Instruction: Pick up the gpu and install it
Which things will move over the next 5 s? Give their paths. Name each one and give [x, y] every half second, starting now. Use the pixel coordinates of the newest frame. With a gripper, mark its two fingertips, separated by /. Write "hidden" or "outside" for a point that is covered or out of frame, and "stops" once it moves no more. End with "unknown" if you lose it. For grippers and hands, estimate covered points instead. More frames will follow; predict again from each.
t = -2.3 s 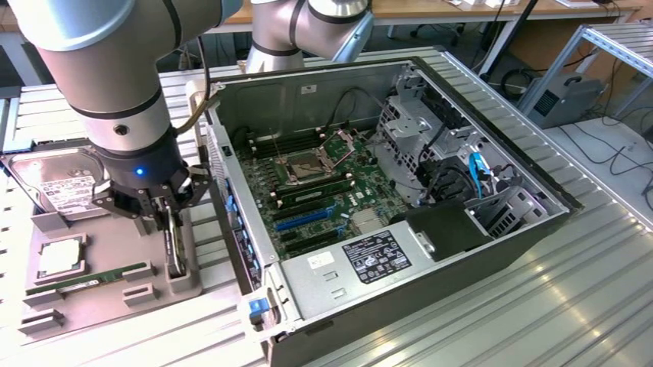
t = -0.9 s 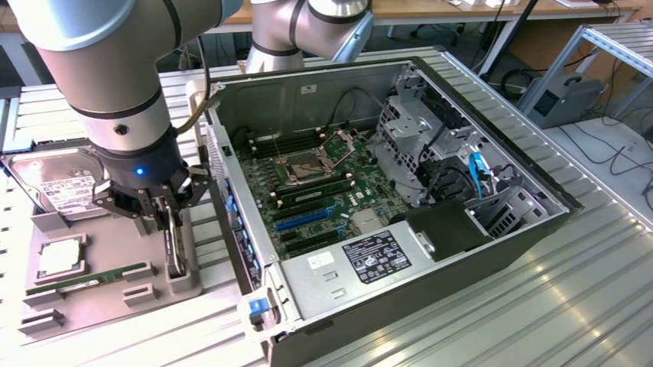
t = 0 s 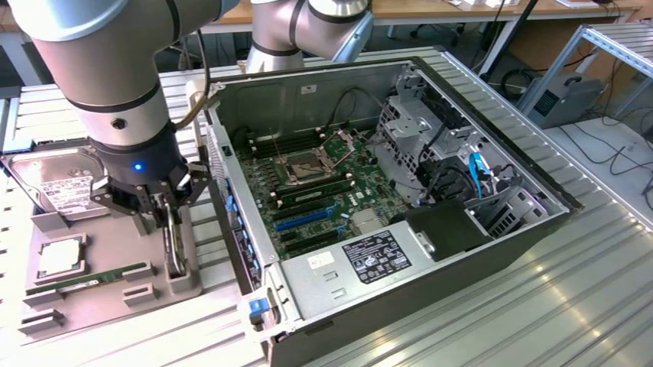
graphics card: [171, 228] [171, 226] [170, 224] [169, 222] [169, 221] [168, 219] [167, 217] [166, 215] [166, 213] stops
gripper: [176, 220]/[163, 222] [176, 218]/[163, 221] [175, 216]/[162, 219] [175, 214]/[161, 217] [174, 213]/[161, 215] [173, 211]/[160, 214] [173, 209]/[159, 212] [172, 207]/[158, 209] [171, 204]/[157, 207] stops

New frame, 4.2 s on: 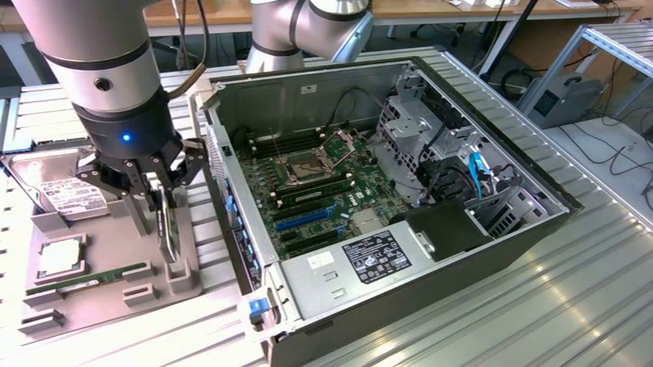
graphics card: [165, 212] [165, 210] [164, 208] [163, 206] [162, 204] [162, 202] [161, 200] [160, 198] [159, 196] [158, 193] [157, 190]
gripper: [171, 203]/[157, 206] [170, 201]/[156, 204] [169, 199]/[155, 201] [169, 196]/[154, 199] [168, 194]/[153, 196] [167, 191]/[152, 194] [166, 189]/[152, 192] [166, 187]/[151, 190] [165, 184]/[150, 187] [164, 182]/[149, 185] [163, 179]/[148, 182]

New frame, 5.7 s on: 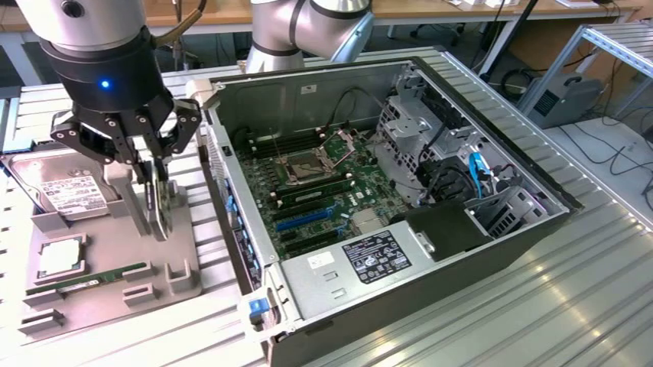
graphics card: [156, 188] [155, 185] [153, 181] [152, 176] [151, 175] [151, 173] [150, 171] [149, 168] [148, 166] [147, 163] [145, 160]
gripper: [162, 175]/[146, 178] [161, 172]/[145, 175] [160, 168]/[144, 171] [158, 164]/[142, 166] [157, 159]/[140, 162] [157, 159]/[140, 162] [157, 160]/[140, 162] [157, 159]/[140, 162] [156, 157]/[139, 159] [154, 152]/[137, 155] [153, 147]/[135, 150]

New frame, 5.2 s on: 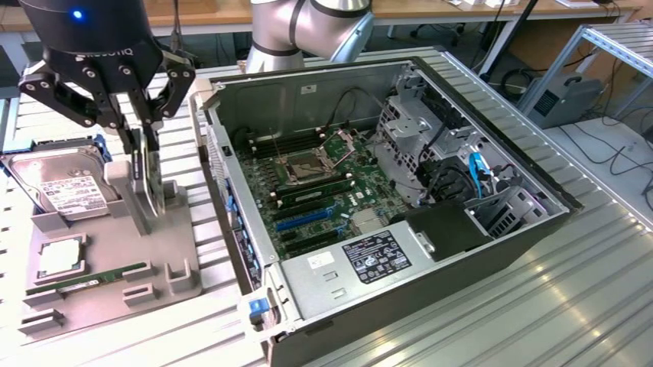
graphics card: [145, 159] [143, 154] [141, 149] [139, 145] [139, 142] [137, 138] [138, 137] [140, 137] [144, 136] [148, 135] [153, 135]
gripper: [152, 145]/[135, 148] [150, 140]/[133, 143] [148, 134]/[130, 136] [147, 130]/[129, 132] [146, 126]/[127, 129] [145, 122]/[126, 124] [145, 122]/[126, 124] [149, 121]/[130, 124] [153, 121]/[135, 123] [157, 120]/[138, 122] [161, 120]/[142, 122]

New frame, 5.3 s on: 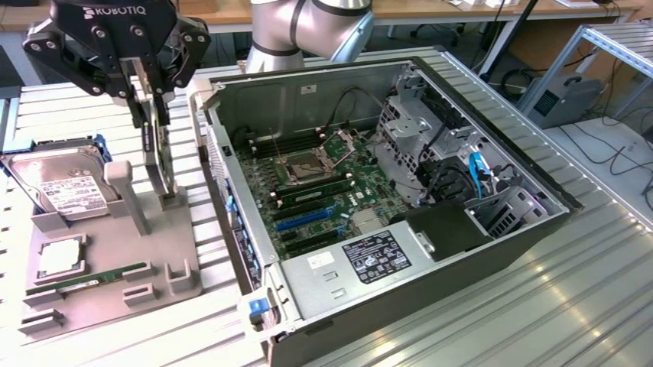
graphics card: [155, 135] [157, 134] [159, 134] [161, 133] [163, 133] [164, 133] [166, 132] [169, 131] [173, 131] [178, 130] [181, 130]
gripper: [162, 119]/[144, 122] [165, 119]/[147, 121] [167, 119]/[149, 121] [168, 118]/[150, 121] [170, 118]/[152, 120] [172, 118]/[154, 120] [173, 118]/[155, 120] [176, 117]/[158, 119] [180, 116]/[163, 119] [185, 116]/[168, 118] [188, 115]/[170, 117]

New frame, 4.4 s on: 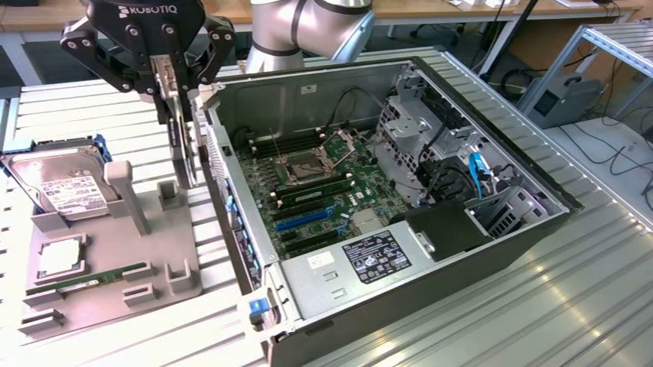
graphics card: [178, 131] [180, 130] [182, 129] [184, 129] [187, 129] [190, 129] [193, 128] [196, 128] [198, 128] stops
gripper: [185, 116]/[167, 118] [187, 115]/[170, 118] [190, 115]/[172, 117] [192, 115]/[175, 117] [194, 115]/[177, 117] [197, 114]/[180, 116] [200, 114]/[183, 116] [203, 114]/[186, 116] [206, 113]/[189, 115] [208, 113]/[192, 115] [211, 113]/[194, 115]

